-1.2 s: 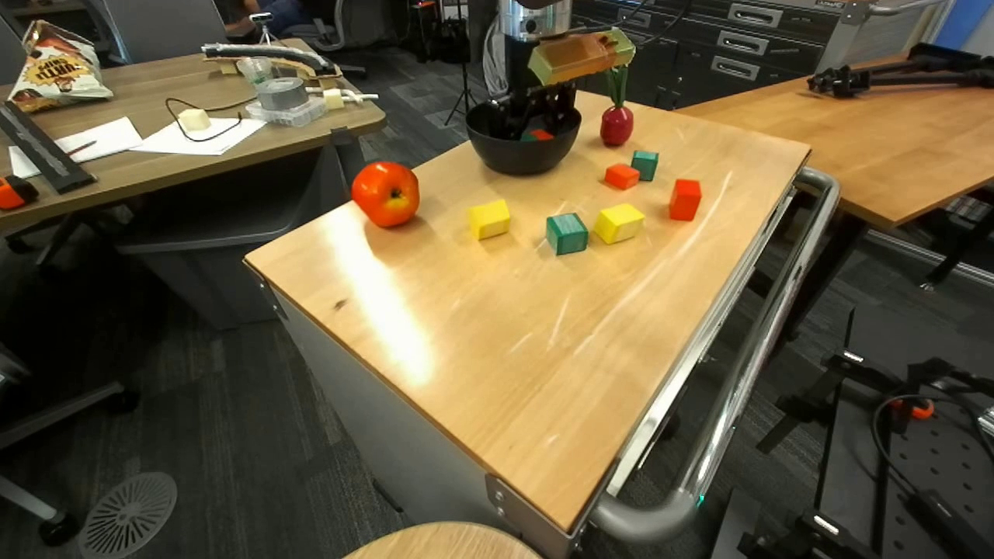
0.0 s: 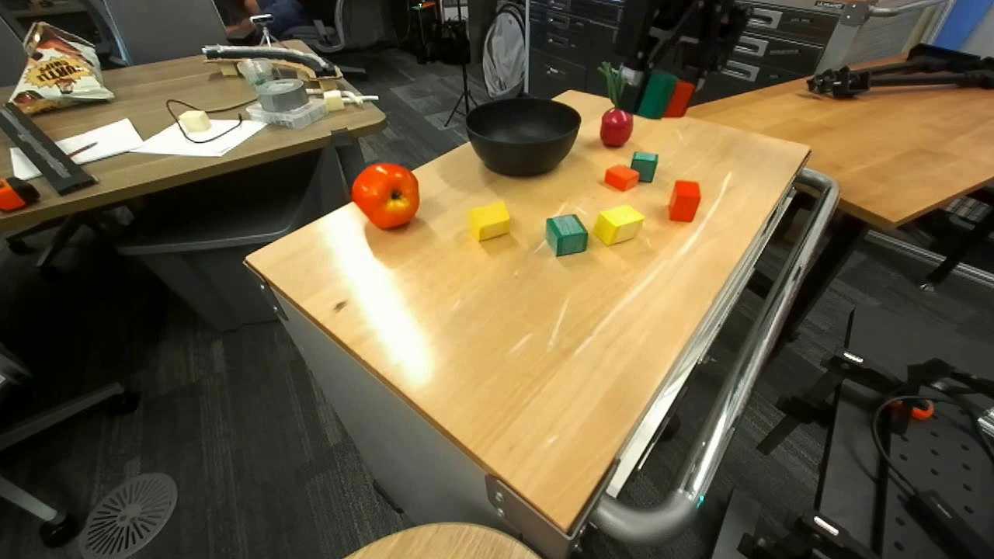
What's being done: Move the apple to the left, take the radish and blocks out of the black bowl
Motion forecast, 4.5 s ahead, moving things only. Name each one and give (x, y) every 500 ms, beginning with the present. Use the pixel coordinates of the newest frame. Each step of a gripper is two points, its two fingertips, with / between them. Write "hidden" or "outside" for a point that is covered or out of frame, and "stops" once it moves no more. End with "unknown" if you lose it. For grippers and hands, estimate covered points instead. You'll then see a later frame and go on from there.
green cylinder block: (657, 95) (625, 130) (593, 166) (590, 184) (596, 191) stops
red block: (677, 98) (646, 130) (614, 162) (612, 179) (618, 186) stops
gripper: (672, 118)/(631, 117) (666, 173)/(622, 175) (615, 189)/(572, 194) (614, 192)/(574, 201) (632, 194)/(579, 206) (632, 195)/(579, 207) (653, 187)/(599, 205) (712, 160)/(654, 172) stops

